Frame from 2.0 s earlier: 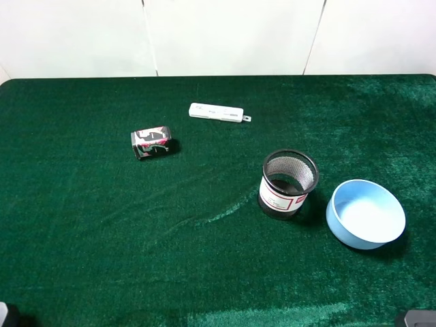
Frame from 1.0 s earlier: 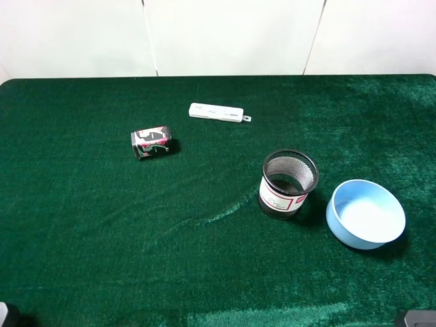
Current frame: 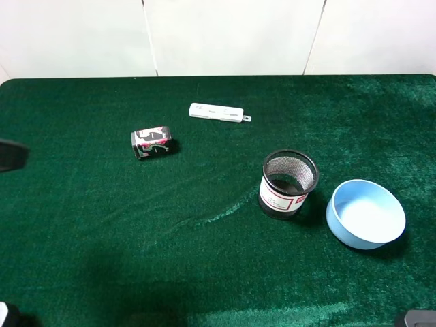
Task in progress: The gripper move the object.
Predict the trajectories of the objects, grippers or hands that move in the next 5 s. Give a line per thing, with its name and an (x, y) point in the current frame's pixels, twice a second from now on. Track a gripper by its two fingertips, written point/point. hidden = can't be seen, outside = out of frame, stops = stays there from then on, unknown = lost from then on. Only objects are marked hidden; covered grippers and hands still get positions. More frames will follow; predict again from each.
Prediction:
black mesh pen holder with white label: (287, 184) (287, 184) (287, 184) (287, 184) (287, 184) (287, 184) (287, 183) (285, 182) (285, 175) (276, 164) (238, 157)
black robot gripper: (25, 165)/(29, 150) (127, 136)/(136, 125) (214, 142)/(225, 134) (281, 155)/(292, 150) (284, 169)/(295, 163) (287, 182)/(298, 177) (289, 185)/(299, 179) (290, 178)/(299, 173) (291, 171)/(301, 166) (286, 154)/(296, 151) (245, 140)/(255, 135)

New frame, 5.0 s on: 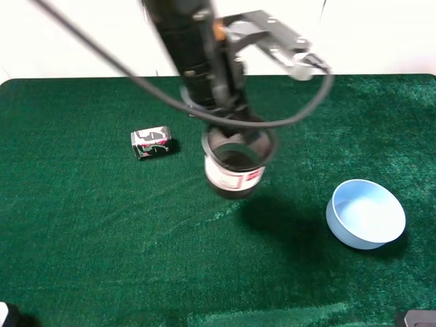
black mesh pen holder with white label: (238, 157) (145, 168) (94, 187) (77, 200) (74, 212) stops
black robot gripper: (245, 140)/(255, 135) (139, 153)/(149, 145) (89, 173)/(99, 163) (72, 187)/(82, 177) (69, 202)/(80, 191) (69, 202)/(79, 192) (64, 182)/(72, 171) (60, 161)/(65, 149) outside outside outside

